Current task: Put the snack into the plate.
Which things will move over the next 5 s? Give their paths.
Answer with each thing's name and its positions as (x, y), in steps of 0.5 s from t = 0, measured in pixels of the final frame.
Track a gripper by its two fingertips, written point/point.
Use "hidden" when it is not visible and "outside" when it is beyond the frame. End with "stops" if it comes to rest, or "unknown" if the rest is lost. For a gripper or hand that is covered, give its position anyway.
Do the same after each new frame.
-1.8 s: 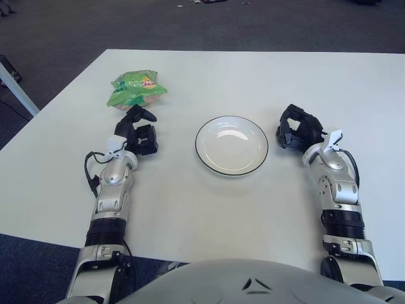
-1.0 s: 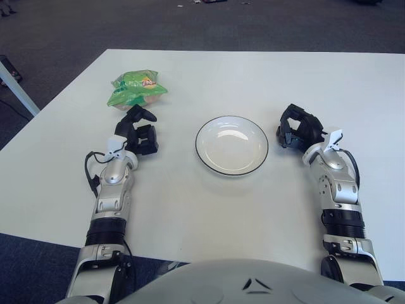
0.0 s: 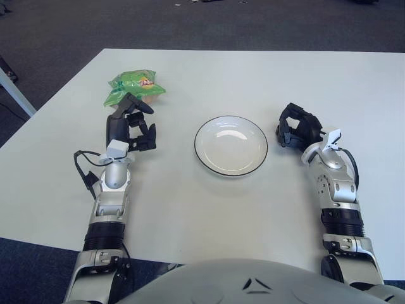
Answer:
green chip bag: (134, 89) (122, 89) (122, 89) (122, 89) (122, 89) (122, 89) (123, 89) (125, 88) (128, 86) (130, 86) (134, 87)
left gripper: (154, 124)/(153, 112) (145, 132)/(143, 119) (132, 115)/(128, 100) (120, 98)/(114, 81) (114, 89)/(106, 69) (118, 90)/(110, 68) (121, 92)/(113, 66) (128, 97)/(116, 67) (136, 106)/(119, 69) (142, 112)/(122, 69) (146, 111)/(127, 69)

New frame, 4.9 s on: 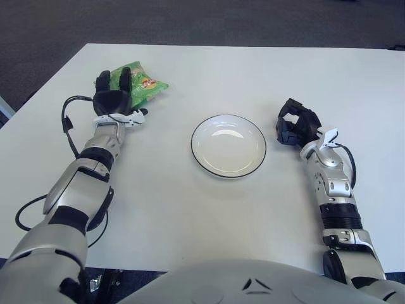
green chip bag: (134, 87) (134, 87) (134, 88) (132, 89) (128, 85) (139, 88) (160, 105) (163, 110) stops
left gripper: (147, 111)/(127, 68) (141, 108)/(130, 74) (135, 104)/(134, 81) (132, 102)/(132, 82) (127, 92)/(126, 76) (123, 68)/(116, 47) (124, 46)/(118, 24) (139, 53)/(137, 31) (148, 62)/(149, 41) (150, 73)/(155, 54) (144, 89)/(152, 69)

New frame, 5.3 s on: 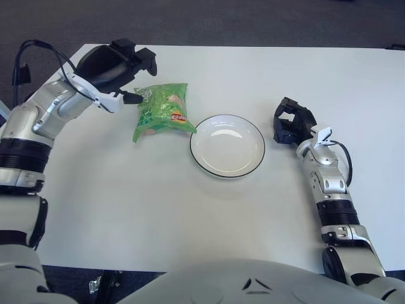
green chip bag: (163, 110) (163, 110) (163, 110) (163, 110) (168, 109) (175, 106) (179, 104) (187, 101) (189, 101) (191, 100) (194, 100)
left gripper: (142, 99)/(154, 75) (129, 108)/(161, 76) (128, 115)/(170, 82) (125, 122)/(173, 97) (131, 125)/(181, 103) (141, 124)/(189, 102) (152, 119)/(198, 92) (163, 115)/(203, 78) (167, 111)/(203, 70) (165, 120)/(200, 82) (164, 125)/(201, 90)

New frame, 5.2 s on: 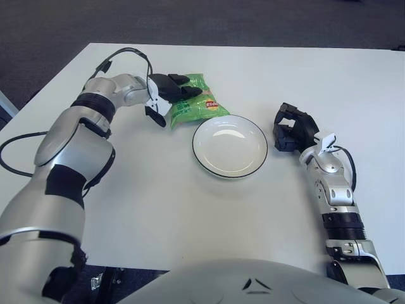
green chip bag: (196, 100) (204, 101) (203, 104) (200, 105) (195, 103) (187, 97) (202, 92) (223, 103) (233, 120) (240, 138) (238, 150)
left gripper: (165, 125)/(202, 91) (175, 123)/(210, 96) (183, 115)/(207, 96) (185, 109)/(202, 94) (181, 106)/(195, 91) (172, 100)/(185, 82) (182, 92)/(200, 73) (200, 102)/(224, 84) (211, 116)/(239, 101) (219, 130)/(252, 118) (220, 145)/(253, 135)

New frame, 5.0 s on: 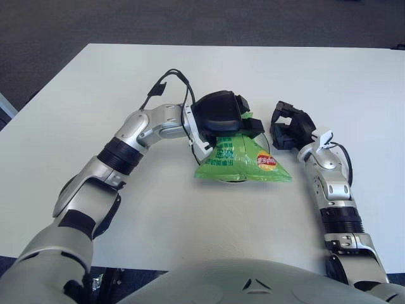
left gripper: (220, 145)/(253, 135) (218, 146)/(251, 138) (216, 147)/(252, 139) (202, 158)/(251, 141) (196, 156)/(263, 134) (199, 154)/(266, 117) (190, 143)/(254, 96) (180, 129)/(227, 65) (175, 109)/(188, 51) (159, 108)/(157, 77) (144, 114)/(136, 97)

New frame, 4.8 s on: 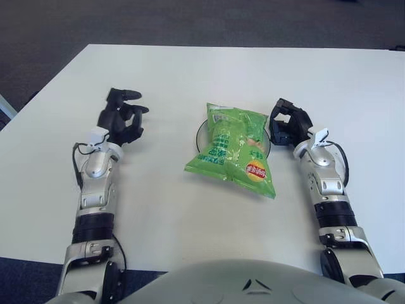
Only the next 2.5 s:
left gripper: (149, 110)/(141, 96) (140, 118)/(130, 98) (134, 119)/(126, 100) (130, 114)/(128, 101) (134, 115)/(133, 103) (138, 116)/(139, 104)
right gripper: (272, 120)/(271, 117) (274, 118)/(273, 115) (279, 115)/(278, 114) (287, 110)/(284, 113) (293, 104)/(291, 109) (291, 103)/(289, 108)

